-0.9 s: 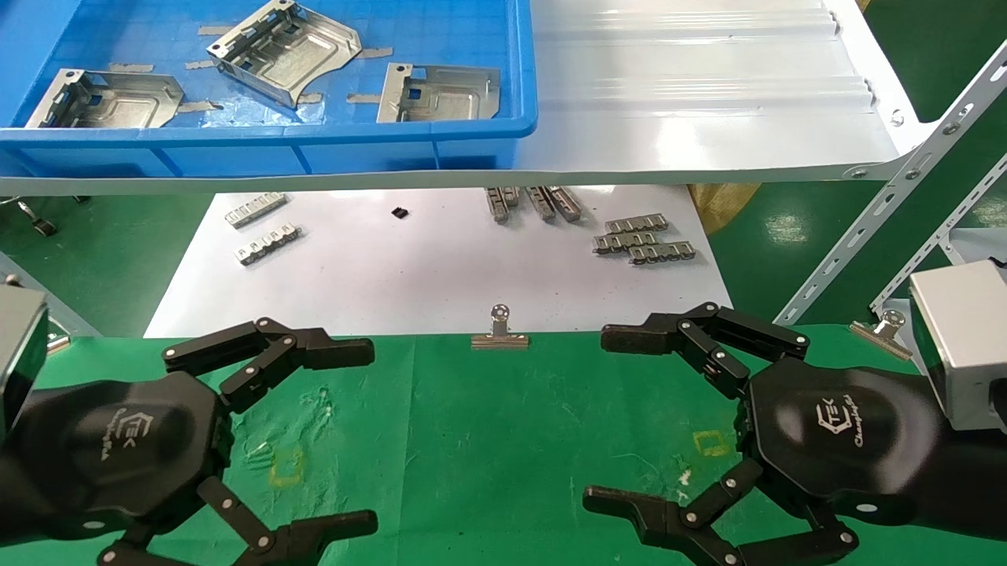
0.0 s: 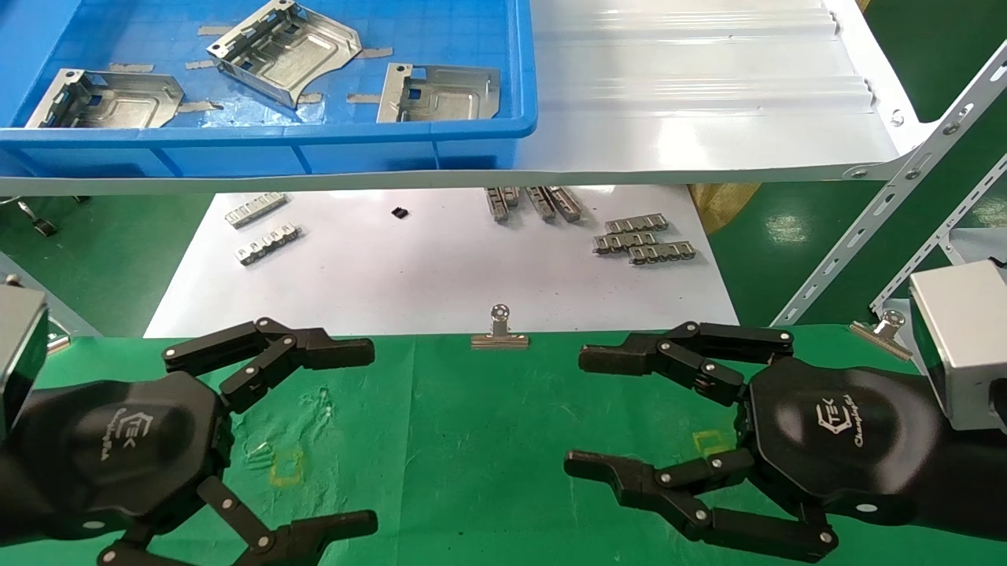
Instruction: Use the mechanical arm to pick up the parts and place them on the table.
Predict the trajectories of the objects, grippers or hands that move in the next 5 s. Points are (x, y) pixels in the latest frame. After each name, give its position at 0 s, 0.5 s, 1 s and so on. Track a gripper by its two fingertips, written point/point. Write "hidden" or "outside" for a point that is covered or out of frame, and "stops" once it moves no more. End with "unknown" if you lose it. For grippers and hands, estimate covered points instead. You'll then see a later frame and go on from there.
stamped metal bracket: (285, 52) (285, 52) (285, 52) (285, 52) (283, 51) (282, 50) (319, 115) (357, 180) (359, 272) (310, 406) (284, 481)
robot's left gripper: (372, 500)/(369, 360) (374, 426)/(364, 296) outside outside (279, 11)/outside (273, 19)/outside outside outside (391, 253)/(392, 239) (317, 415)/(319, 406) (305, 421)/(306, 414)
robot's right gripper: (581, 477)/(586, 356) (568, 438)/(572, 385) (566, 416)/(567, 403) (566, 414)/(567, 406) (566, 414)/(567, 406) (566, 418)/(567, 402) (569, 442)/(573, 381) (583, 481)/(589, 353) (594, 500)/(599, 342) stops

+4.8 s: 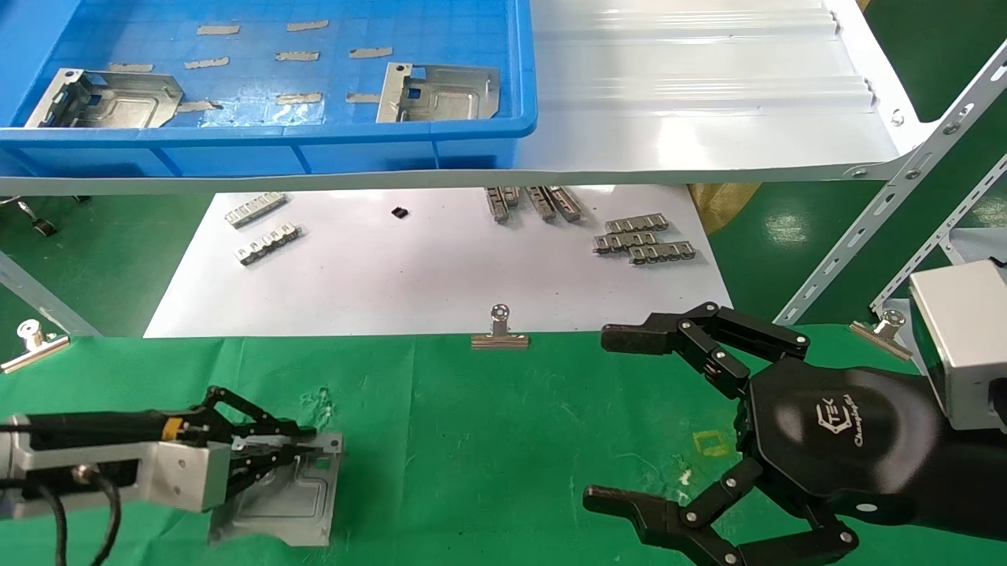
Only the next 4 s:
stamped metal bracket: (280, 486) (289, 474) (294, 467) stops
robot's left gripper: (309, 419)/(310, 412) (304, 424)/(305, 414) (317, 450)/(315, 421) (321, 467)/(312, 401) (345, 467)/(333, 377) (366, 466)/(353, 363) (376, 476)/(366, 356) (372, 499)/(369, 359) (372, 505)/(369, 361)

